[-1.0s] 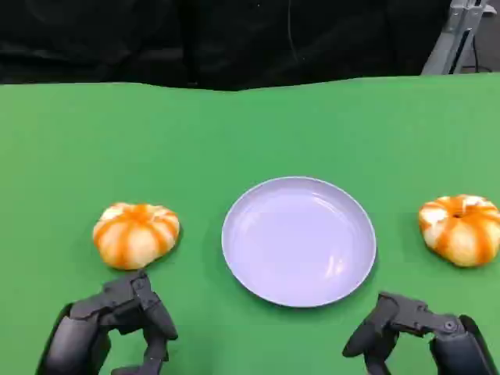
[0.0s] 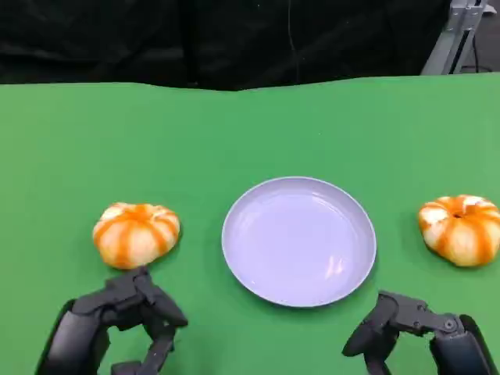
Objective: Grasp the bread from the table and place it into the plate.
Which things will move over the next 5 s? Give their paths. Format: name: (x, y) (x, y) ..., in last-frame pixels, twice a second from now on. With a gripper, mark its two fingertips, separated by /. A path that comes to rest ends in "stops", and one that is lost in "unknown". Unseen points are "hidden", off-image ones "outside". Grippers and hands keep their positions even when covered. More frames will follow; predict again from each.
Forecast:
orange striped bread roll: (136, 235) (136, 235) (136, 235) (151, 221) (166, 207) (220, 198) (267, 201) (292, 233) (296, 245) stops
left gripper: (185, 323)/(160, 313) (170, 216)/(160, 296) (152, 216)/(143, 270) (169, 207)/(160, 249) (186, 198)/(176, 229) (241, 188)/(227, 221) (288, 191)/(273, 224) (321, 191)/(293, 253) (320, 167)/(288, 244) (293, 160)/(274, 239) (257, 203)/(240, 259)

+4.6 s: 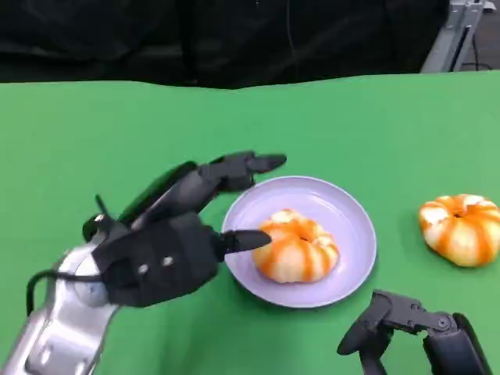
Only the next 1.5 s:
left gripper: (286, 159)/(271, 239) (250, 214)/(233, 264) (214, 268)/(194, 289) (178, 323)/(155, 314)

